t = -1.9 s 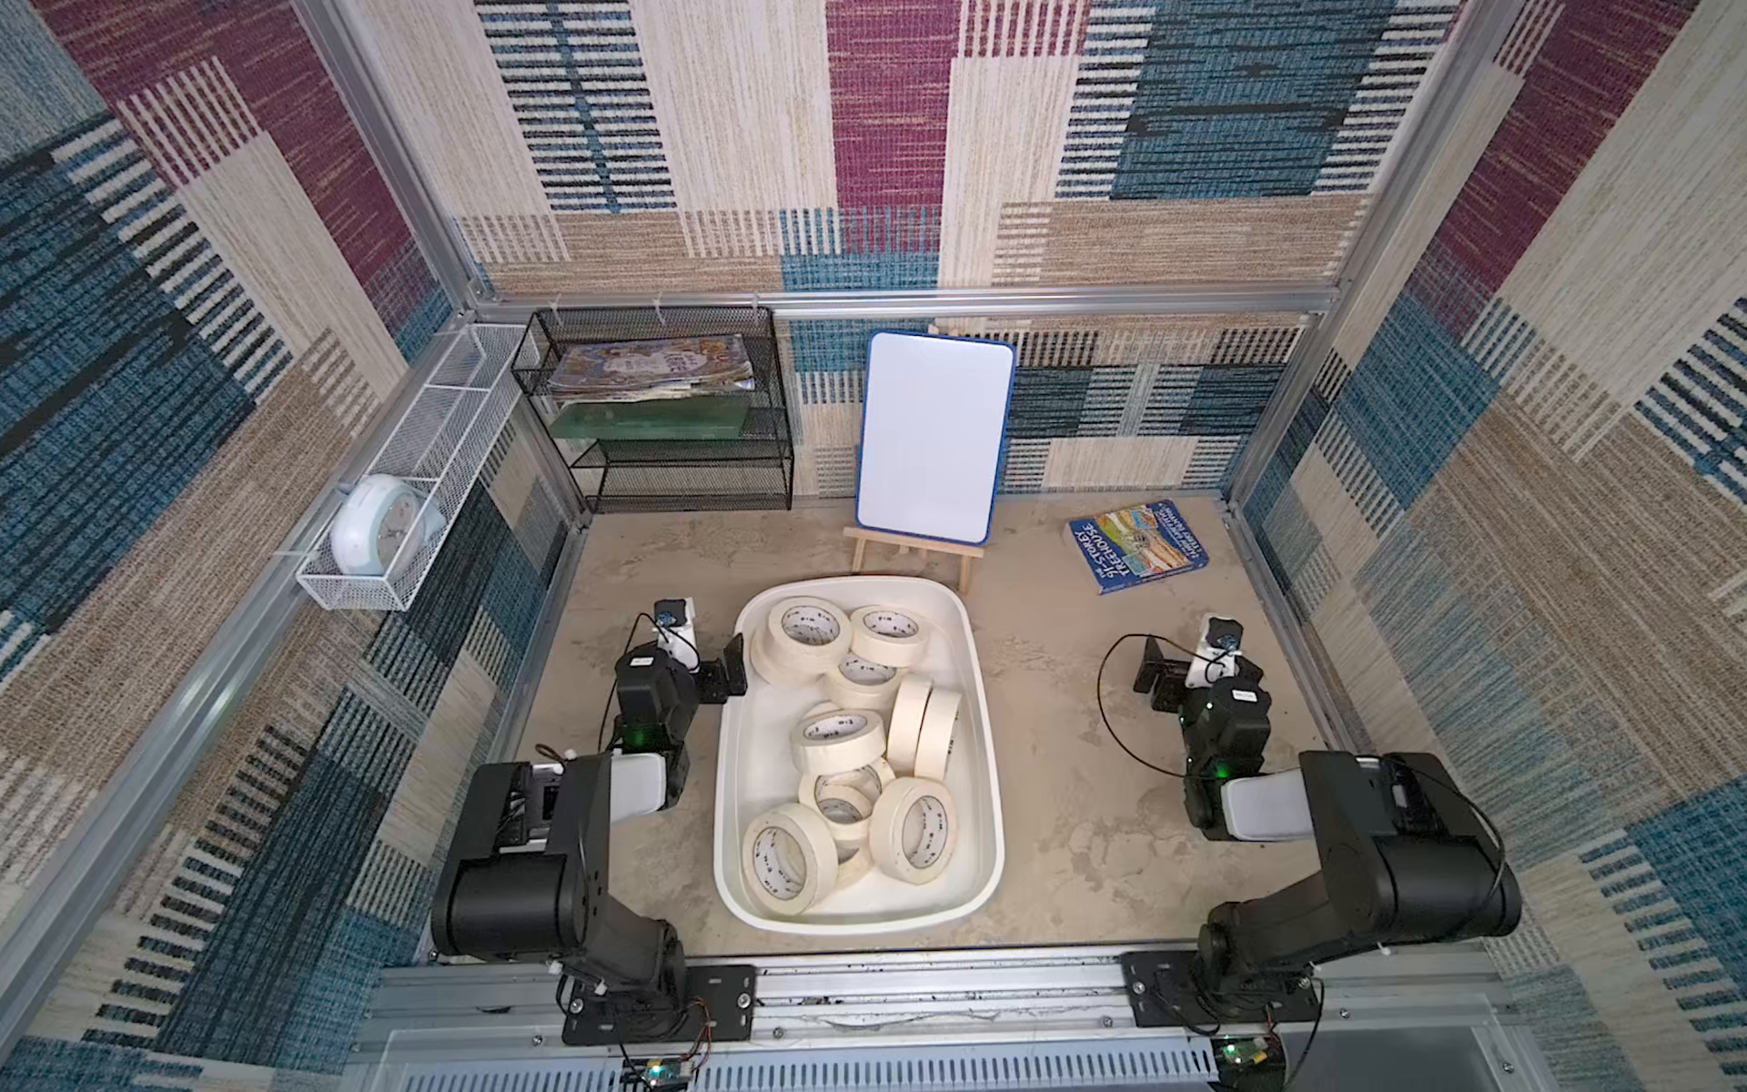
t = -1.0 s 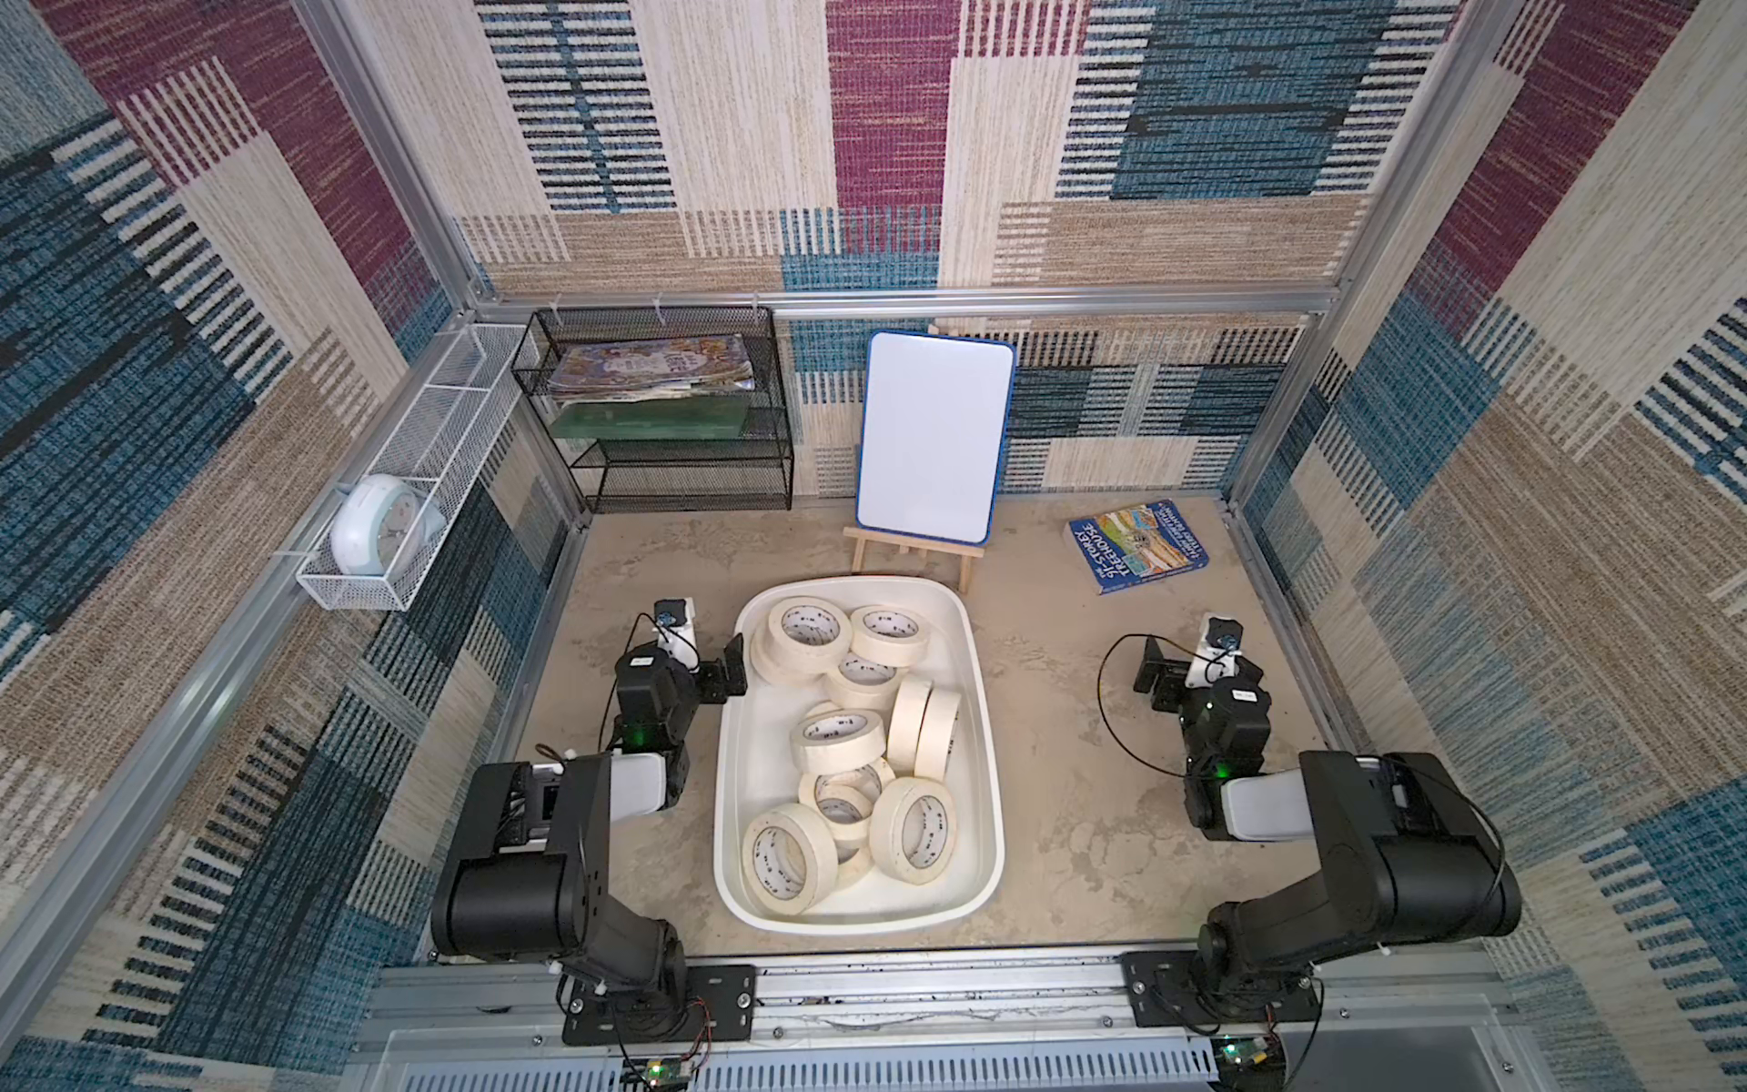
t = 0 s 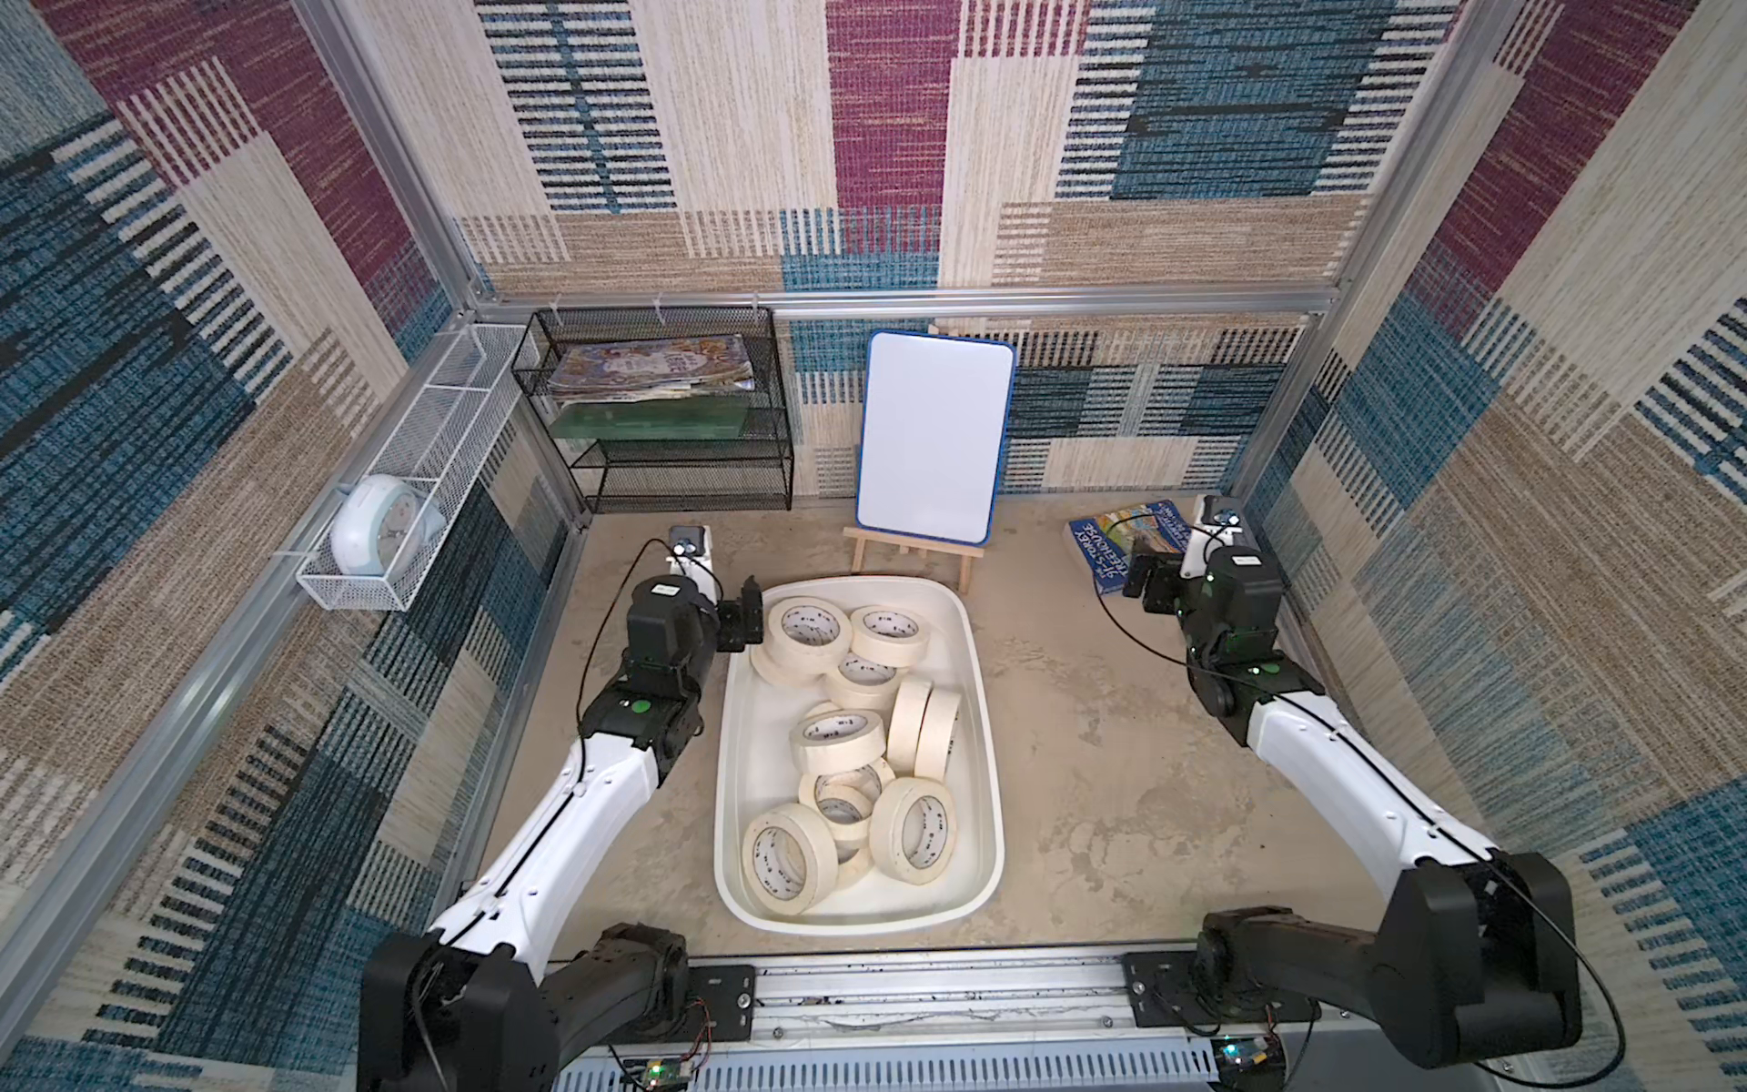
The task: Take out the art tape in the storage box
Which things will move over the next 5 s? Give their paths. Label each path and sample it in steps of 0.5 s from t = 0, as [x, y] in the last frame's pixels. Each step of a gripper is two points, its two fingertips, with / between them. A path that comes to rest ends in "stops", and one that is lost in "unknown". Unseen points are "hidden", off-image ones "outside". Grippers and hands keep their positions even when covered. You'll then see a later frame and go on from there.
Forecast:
cream masking tape roll: [805, 636] [805, 636] [816, 631] [849, 632] [880, 628] [907, 612] [934, 595] [1168, 606] [1228, 609] stops
robot's left gripper: [677, 580]/[750, 581] [763, 615]/[809, 622] [777, 631]/[789, 632] [790, 623]/[801, 625] [831, 622]/[842, 626] [838, 613]/[849, 616] [786, 606]/[849, 628] [761, 641]/[819, 652] [762, 640]/[815, 649] [759, 643]/[816, 653] [787, 627]/[848, 637]
robot's right gripper: [1137, 542]/[1214, 549] [1044, 622]/[1112, 613] [1037, 642]/[1094, 633] [983, 618]/[1030, 607] [889, 607]/[927, 595] [899, 628]/[907, 625] [956, 592]/[971, 589] [1193, 613]/[1208, 618] [1251, 623]/[1264, 632] [1247, 634]/[1262, 644] [1188, 586]/[1235, 603]

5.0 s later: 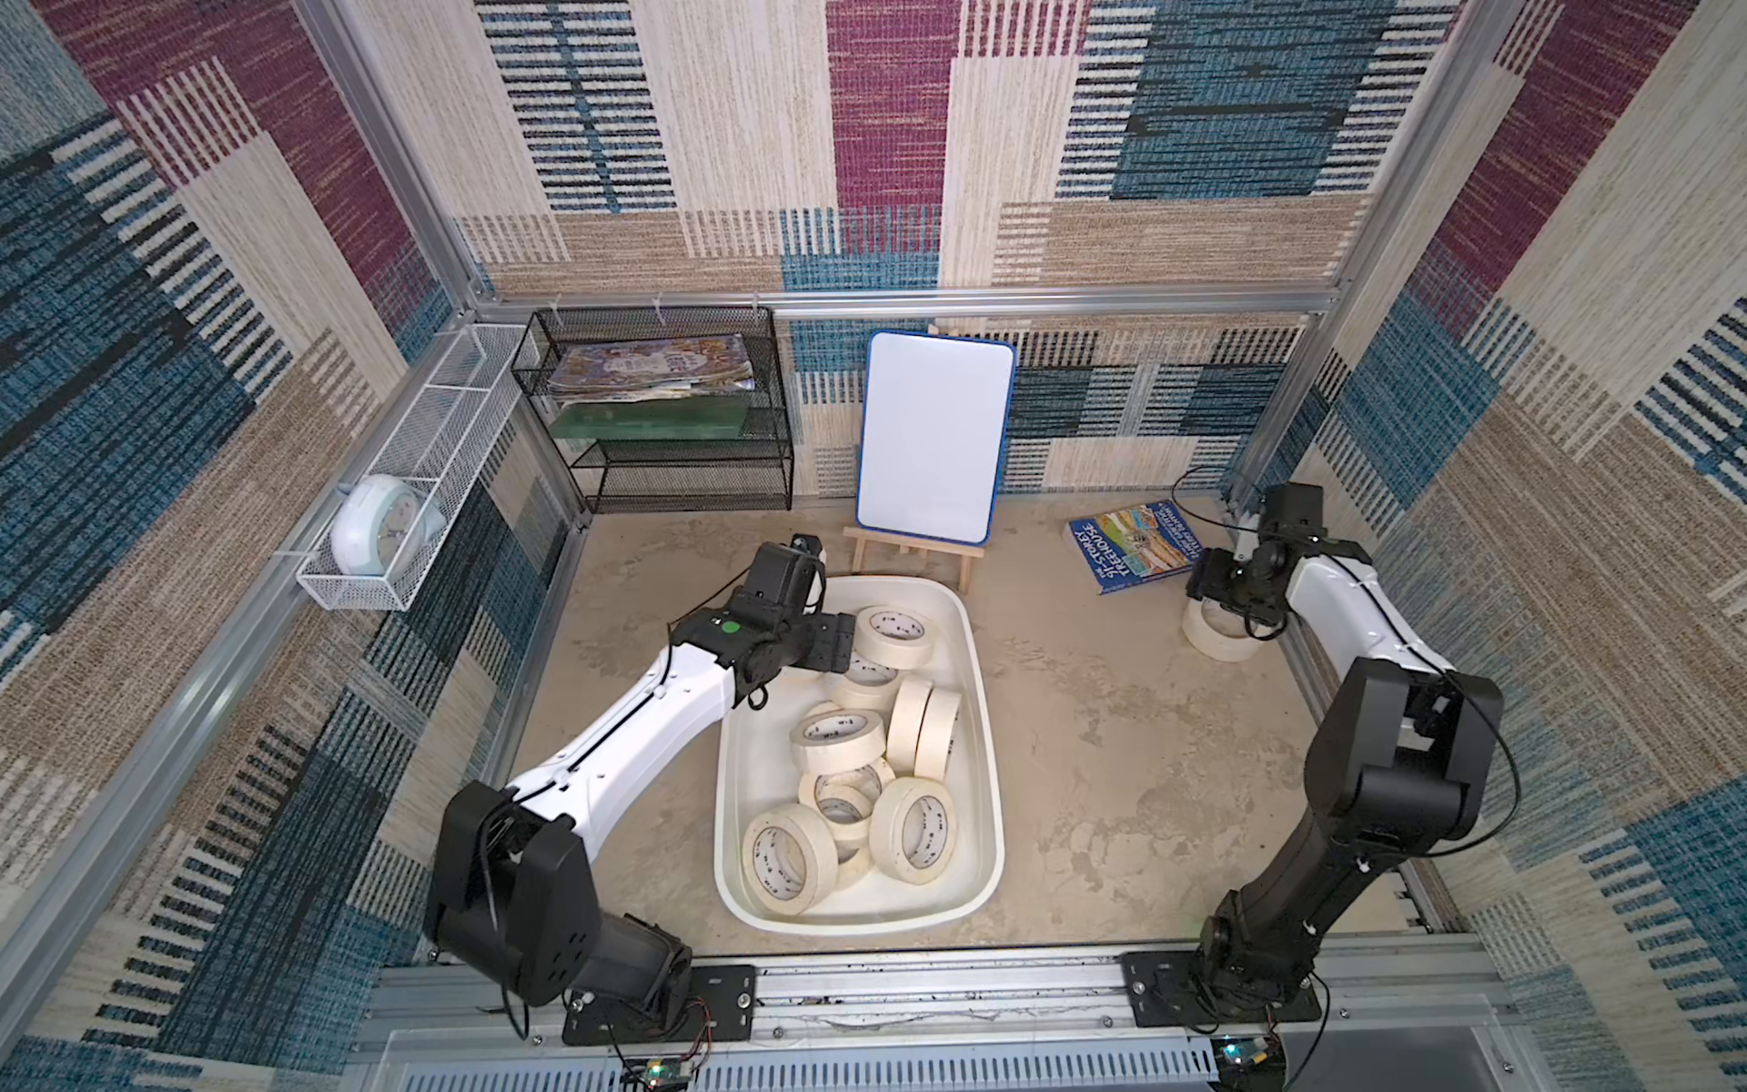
cream masking tape roll: [893, 636] [893, 636] [893, 636] [906, 644] [903, 648] [899, 652] [895, 655] [935, 619] [1026, 600] [1136, 611] [1150, 625]
robot's left gripper: [787, 627]/[848, 637] [835, 617]/[886, 627] [853, 622]/[885, 630] [844, 630]/[894, 642] [880, 636]/[889, 638] [865, 631]/[879, 636] [865, 630]/[880, 636] [839, 609]/[904, 636] [785, 616]/[857, 635] [732, 653]/[796, 651] [726, 657]/[788, 655]
robot's right gripper: [1188, 586]/[1235, 603] [1048, 624]/[1092, 623] [1022, 654]/[1064, 649] [1022, 649]/[1064, 642] [1027, 652]/[1069, 646] [959, 620]/[996, 611] [916, 632]/[938, 625] [935, 615]/[948, 612] [1068, 574]/[1082, 575] [1164, 617]/[1178, 622] [1172, 629]/[1185, 634]

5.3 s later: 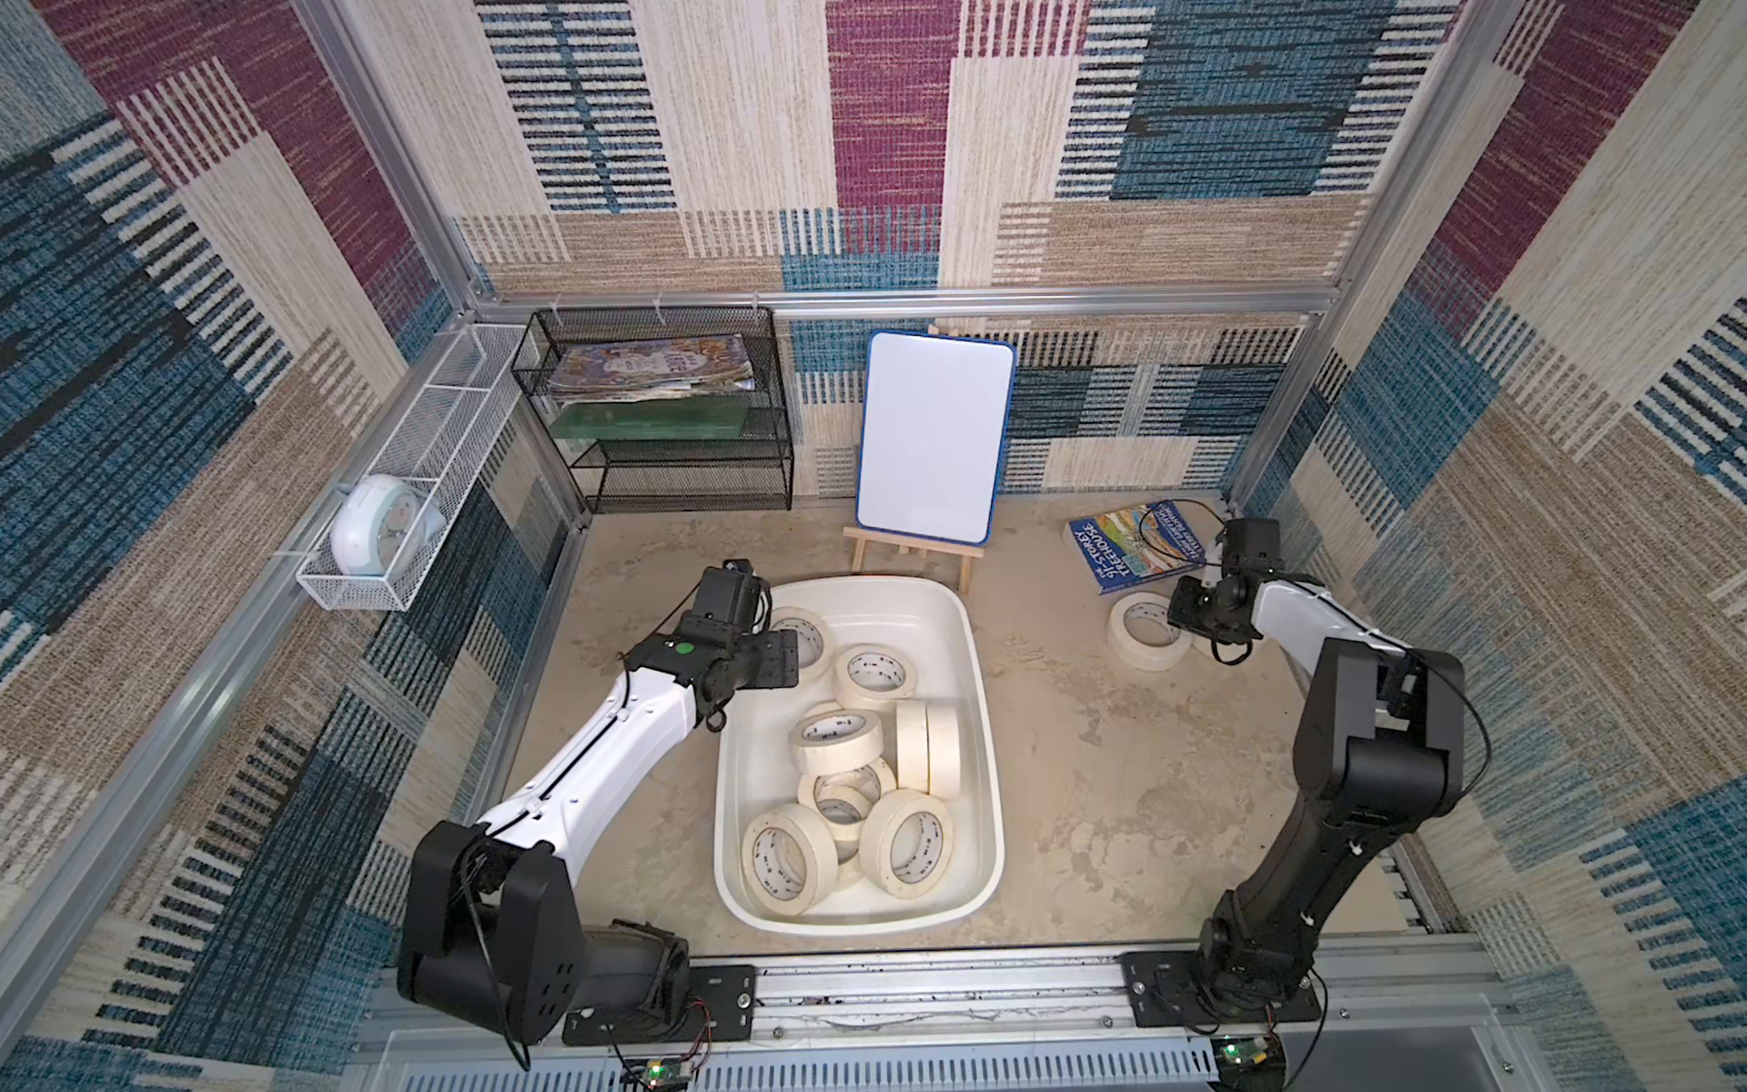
cream masking tape roll: [794, 647] [794, 647] [794, 649] [795, 654] [797, 657] [790, 662] [795, 659] [830, 647] [865, 636] [877, 620] [982, 597]
robot's left gripper: [727, 658]/[789, 655] [742, 645]/[793, 646] [754, 633]/[799, 643] [764, 642]/[791, 651] [775, 637]/[777, 637] [752, 636]/[802, 651] [764, 649]/[780, 652] [769, 617]/[782, 620] [825, 615]/[839, 620] [829, 604]/[856, 615] [798, 605]/[872, 625]
robot's right gripper: [1170, 611]/[1196, 621] [1088, 604]/[1114, 607] [1061, 617]/[1085, 618] [1062, 621]/[1085, 622] [1043, 621]/[1063, 620] [1006, 613]/[1026, 611] [1011, 619]/[1032, 617] [961, 597]/[983, 592] [880, 608]/[913, 598] [892, 612]/[903, 609] [980, 585]/[993, 583]

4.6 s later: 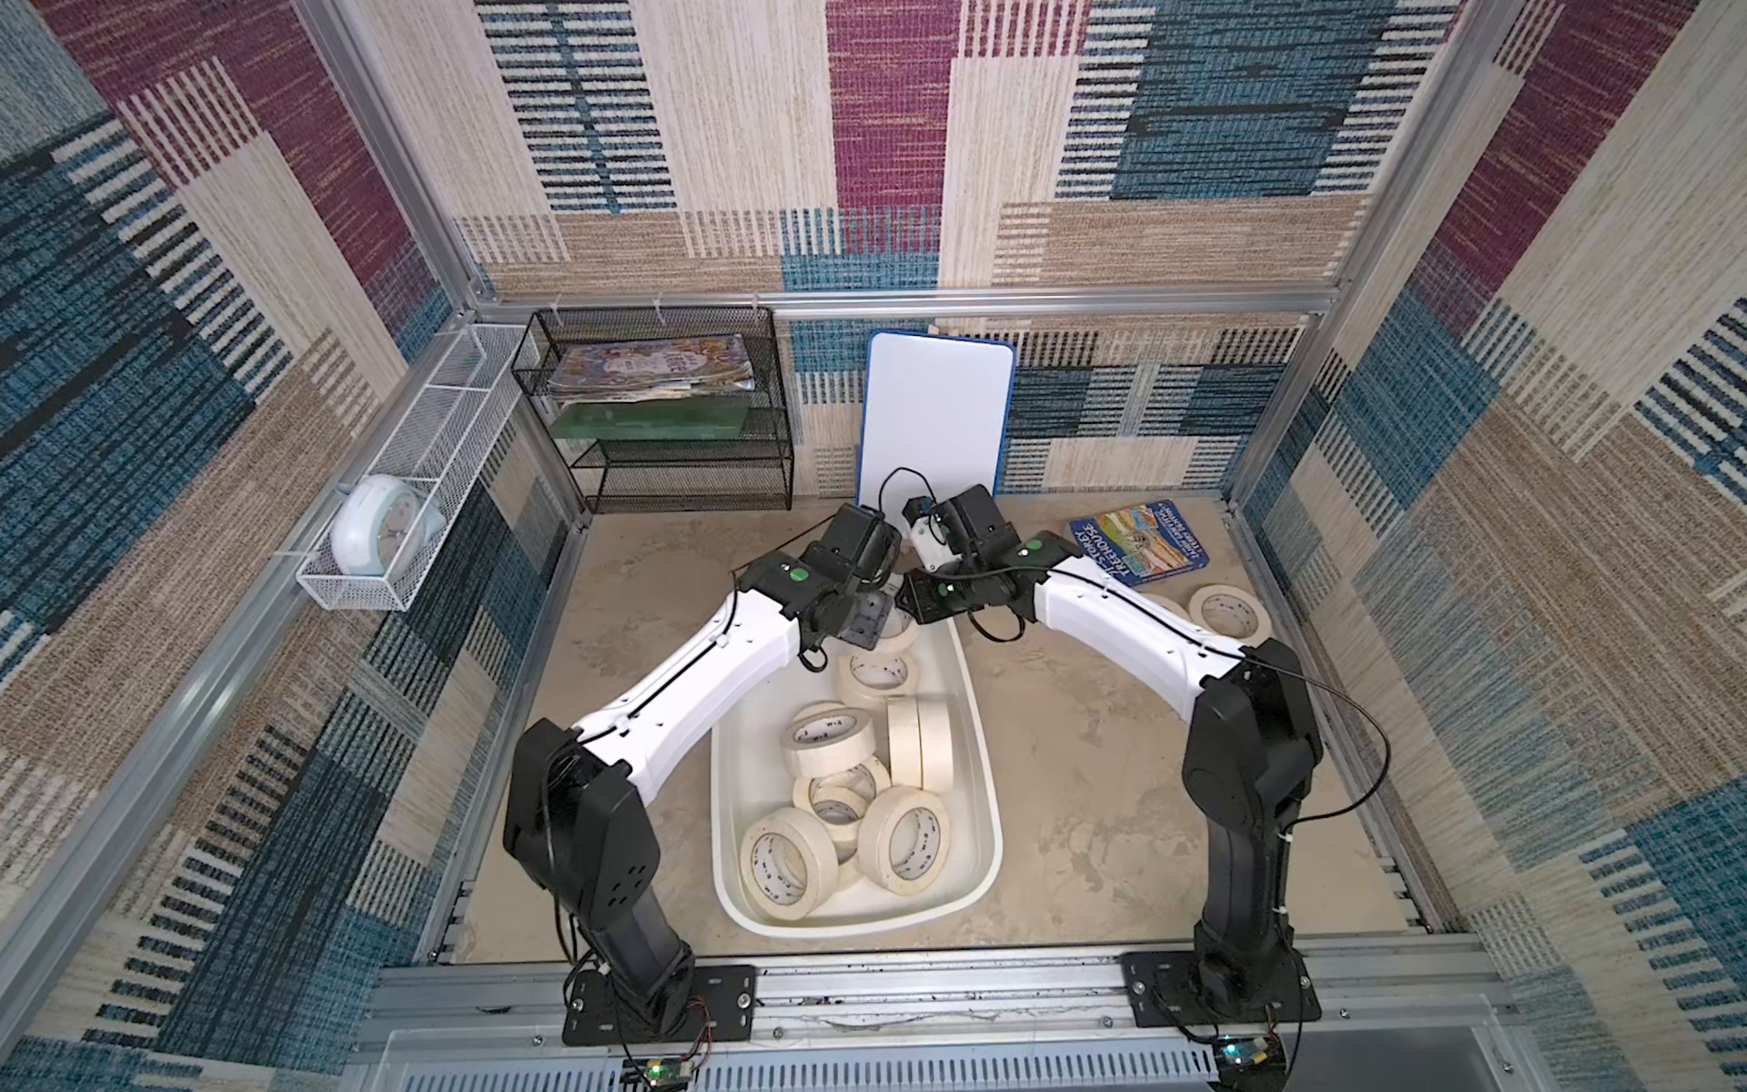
cream masking tape roll: [879, 617] [1007, 592] [1070, 625] [1074, 625] [1075, 625] [1075, 625] hidden hidden hidden hidden hidden
cream masking tape roll: [830, 740] [830, 740] [830, 740] [830, 740] [832, 740] [840, 748] [845, 729] [847, 699] [849, 669] [859, 657] [904, 617]
robot's left gripper: [817, 596]/[869, 616] [786, 633]/[859, 650] [772, 706]/[828, 712] [770, 712]/[826, 717] [772, 723]/[825, 727] [806, 759]/[825, 759] [797, 716]/[814, 717] [807, 663]/[824, 666] [811, 660]/[828, 663] [800, 650]/[829, 655] [749, 632]/[823, 639]
robot's right gripper: [897, 602]/[909, 599] [1027, 586]/[1041, 586] [1092, 623]/[1105, 624] [1092, 623]/[1118, 626] [1071, 604]/[1100, 604] [1057, 607]/[1086, 606] [994, 619]/[1020, 613] [895, 640]/[925, 629] [864, 645]/[886, 636] [870, 637]/[880, 633] [930, 607]/[942, 604]

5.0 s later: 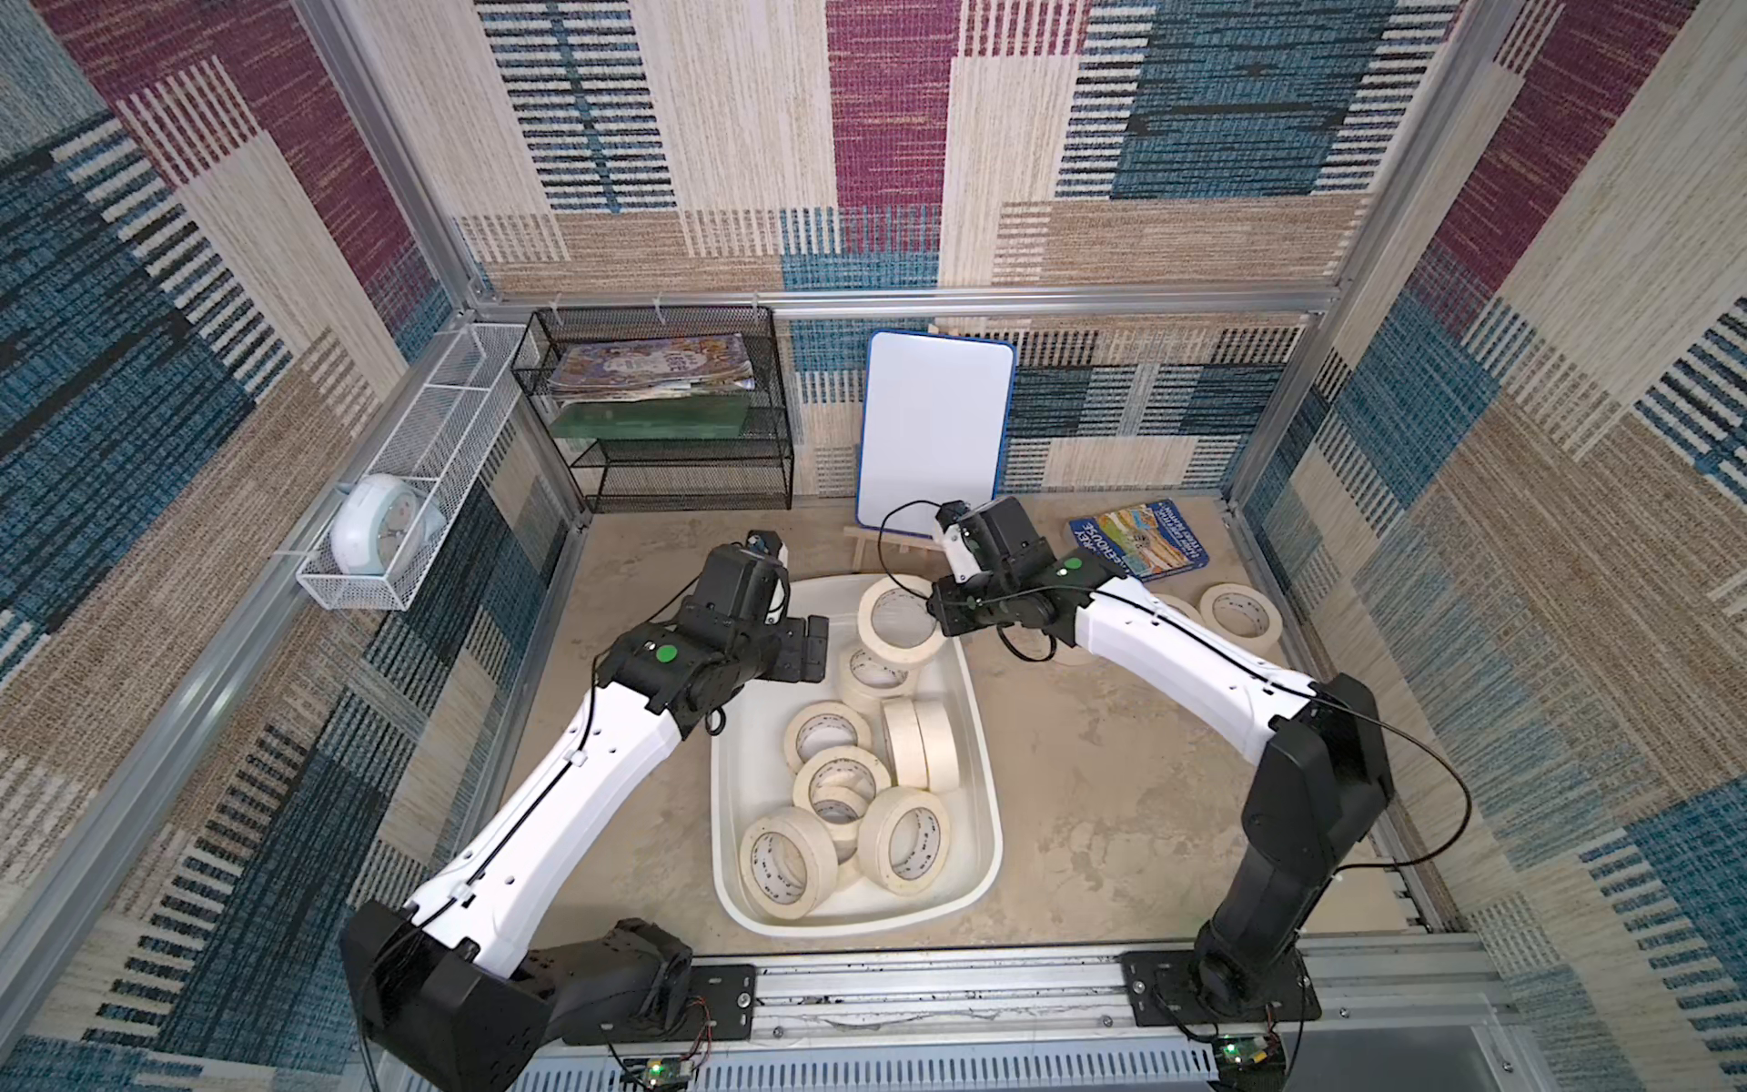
cream masking tape roll: [904, 617] [976, 599] [1001, 610] [994, 621] [992, 624] [997, 630] [1005, 628] [1005, 628] hidden hidden hidden
robot's left gripper: [749, 632]/[823, 639] [709, 698]/[780, 691] [709, 706]/[760, 696] [714, 679]/[730, 675] [700, 666]/[741, 656] [698, 669]/[748, 657] [769, 641]/[822, 642] [820, 658]/[868, 667] [837, 662]/[850, 665] [814, 657]/[861, 667] [847, 668]/[855, 670]
robot's right gripper: [930, 607]/[942, 604] [1041, 577]/[1053, 577] [1024, 604]/[1035, 604] [1018, 607]/[1029, 606] [1003, 620]/[1014, 619] [1023, 623]/[1034, 623] [1009, 596]/[1035, 594] [991, 624]/[1016, 619] [951, 628]/[973, 622] [922, 628]/[944, 621] [931, 629]/[954, 622]

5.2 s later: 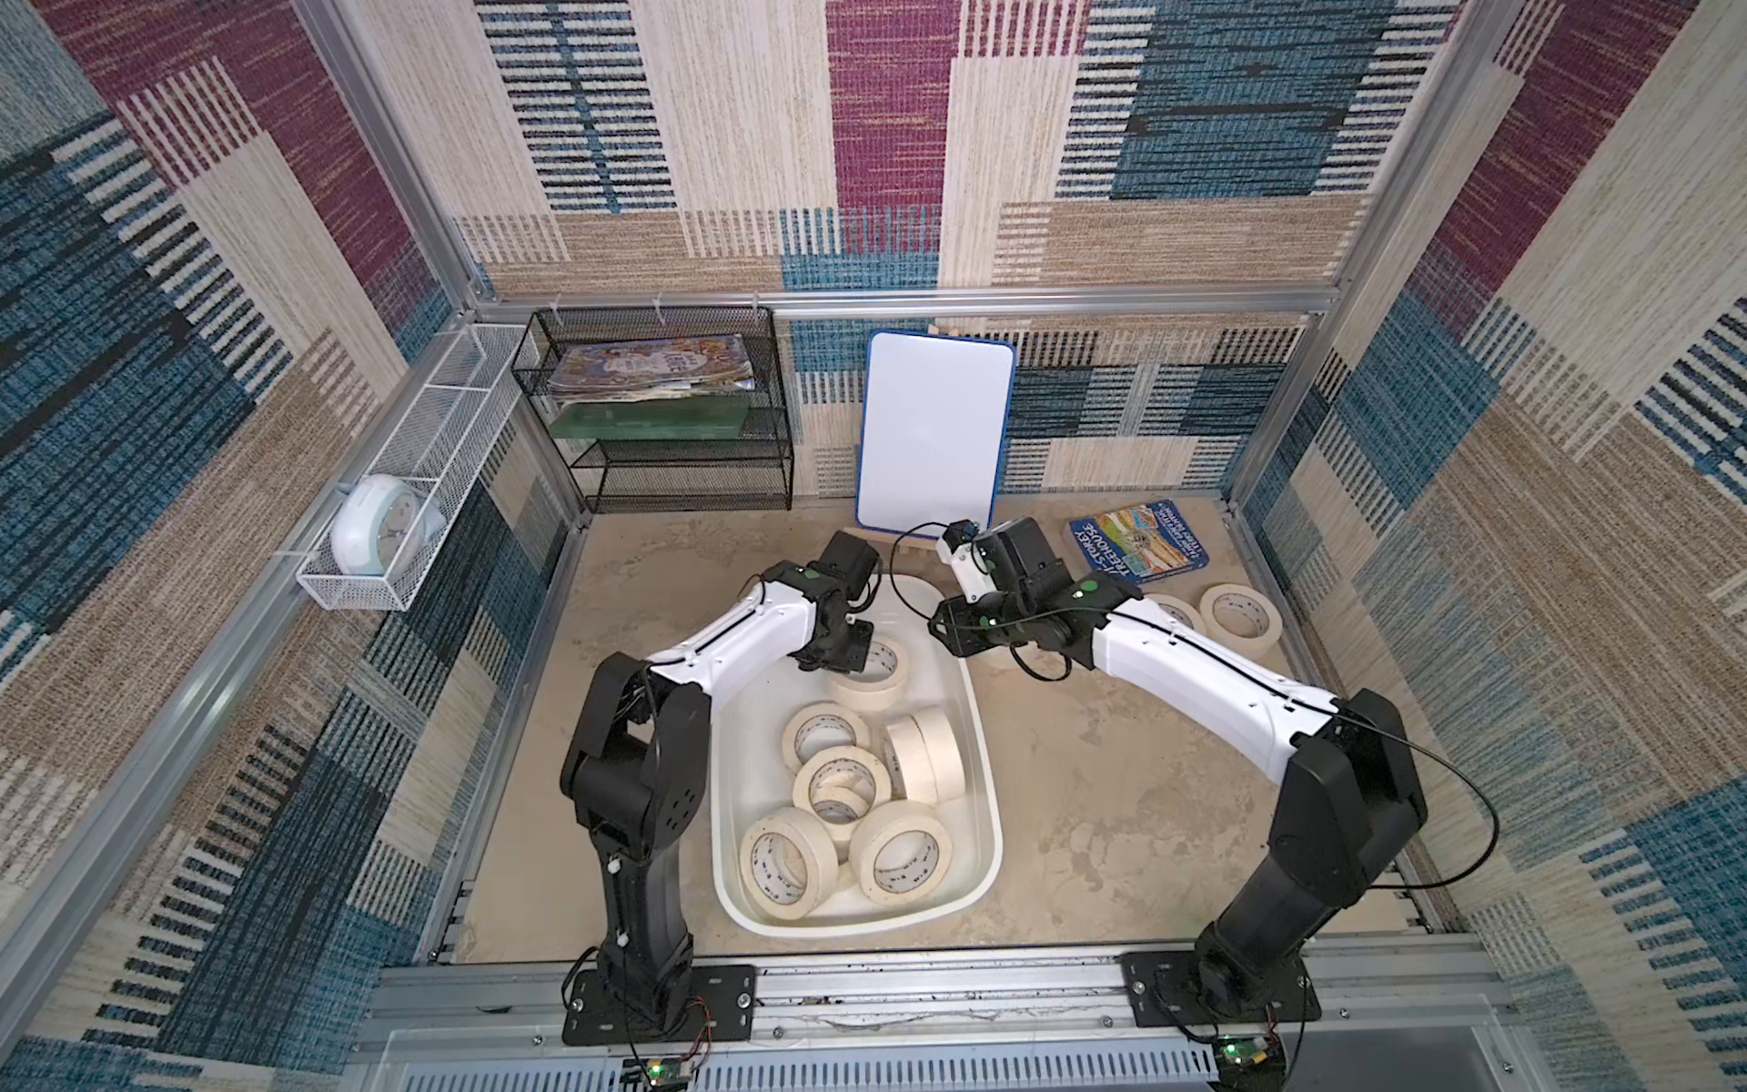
cream masking tape roll: [871, 669] [864, 653] [856, 650] [888, 630] [931, 606] [1155, 638] [1268, 689] [1270, 684] [1264, 677] hidden hidden
robot's left gripper: [834, 657]/[846, 660] [827, 630]/[842, 633] [817, 633]/[832, 637] [815, 631]/[833, 636] [806, 614]/[863, 624] [803, 616]/[862, 626] [815, 624]/[873, 635] [822, 650]/[881, 666] [833, 668]/[893, 690] [861, 714]/[921, 736] [875, 735]/[934, 757]
robot's right gripper: [929, 629]/[952, 622] [886, 633]/[913, 623] [886, 630]/[892, 628] [883, 629]/[892, 627] [935, 604]/[944, 602] [1195, 623]/[1206, 627] [1327, 714]/[1336, 723] [1304, 698]/[1312, 707] [1272, 651]/[1306, 679] [1136, 641]/[1173, 653] [1130, 654]/[1167, 664]

